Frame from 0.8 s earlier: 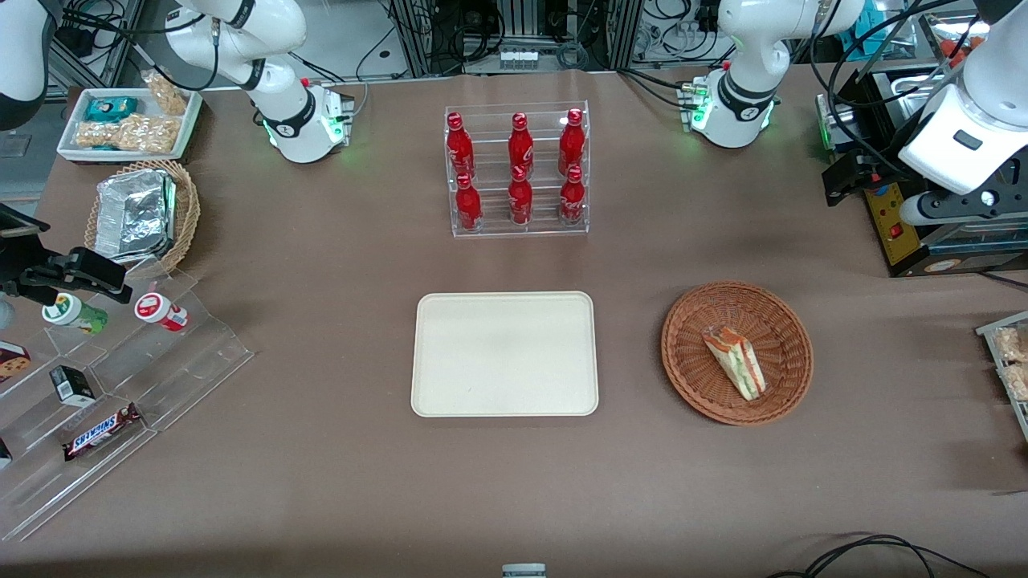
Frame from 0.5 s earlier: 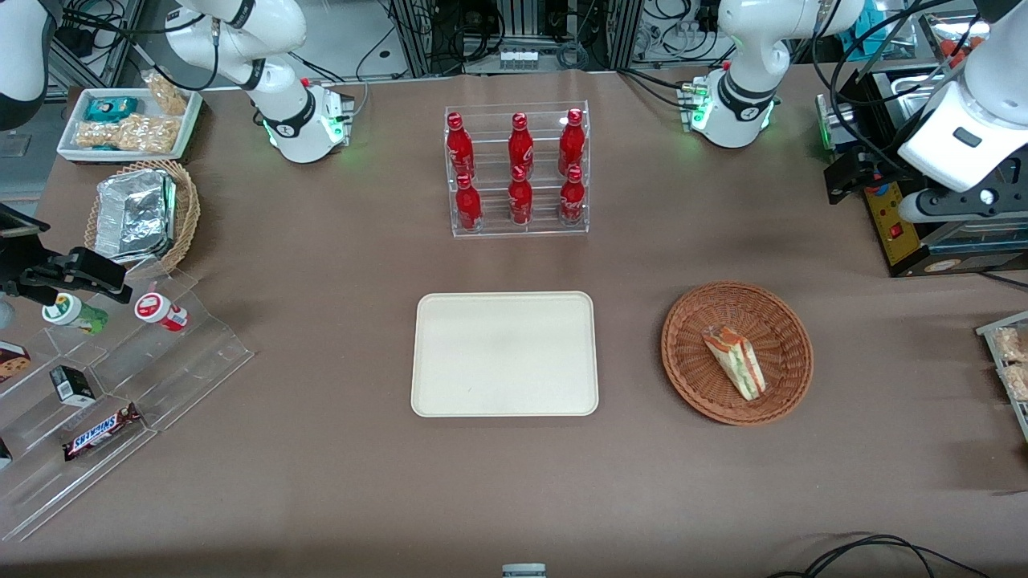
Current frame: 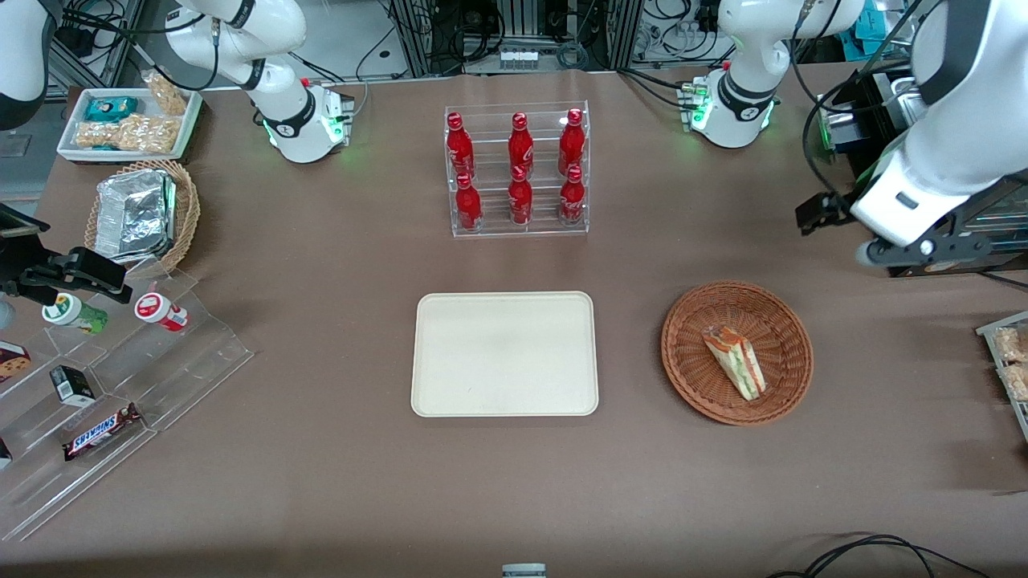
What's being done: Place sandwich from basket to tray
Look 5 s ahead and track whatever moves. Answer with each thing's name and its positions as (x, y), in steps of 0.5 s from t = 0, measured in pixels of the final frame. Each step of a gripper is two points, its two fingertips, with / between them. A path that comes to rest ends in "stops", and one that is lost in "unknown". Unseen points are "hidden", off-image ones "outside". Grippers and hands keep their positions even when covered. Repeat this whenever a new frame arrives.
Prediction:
wrapped triangular sandwich: (736, 363) (736, 363) (736, 363) (736, 363) (736, 363) (736, 363) (736, 363) (737, 363) (748, 345) (666, 330) (567, 316)
gripper: (806, 230)/(869, 225) (776, 266)/(831, 255) (771, 276)/(823, 261) (769, 279)/(820, 261) (729, 328)/(772, 305) (715, 358)/(753, 334) (729, 357)/(767, 333) (724, 358)/(750, 340) (752, 336)/(762, 331) (642, 279)/(650, 277) (547, 265)/(554, 265)

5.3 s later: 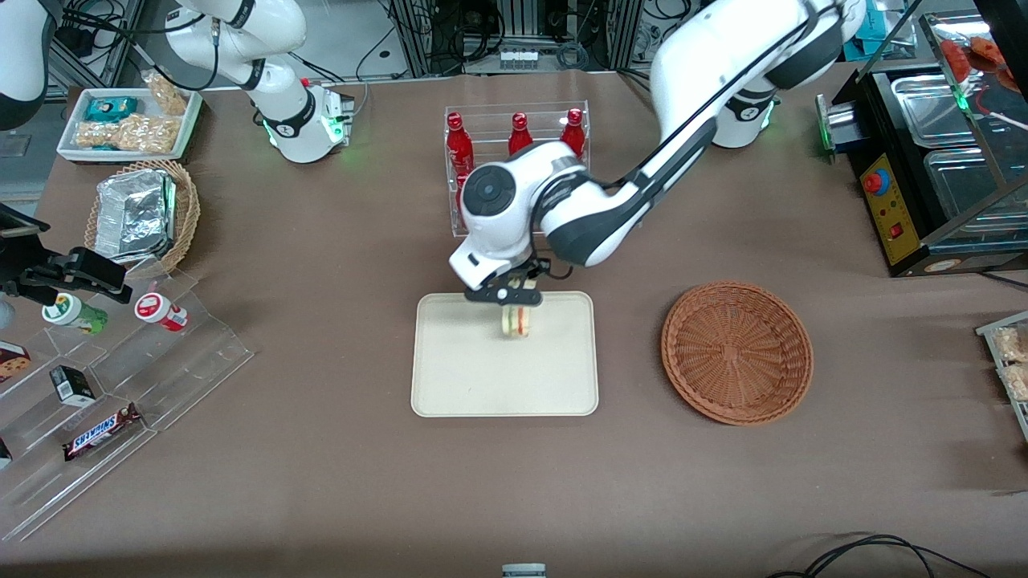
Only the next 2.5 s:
wrapped triangular sandwich: (516, 308) (503, 347) stops
gripper: (516, 281)/(523, 281) (500, 325)/(510, 325) (494, 320)/(536, 317) (609, 231)/(670, 225) (792, 209)/(859, 200) (825, 182)/(892, 177)

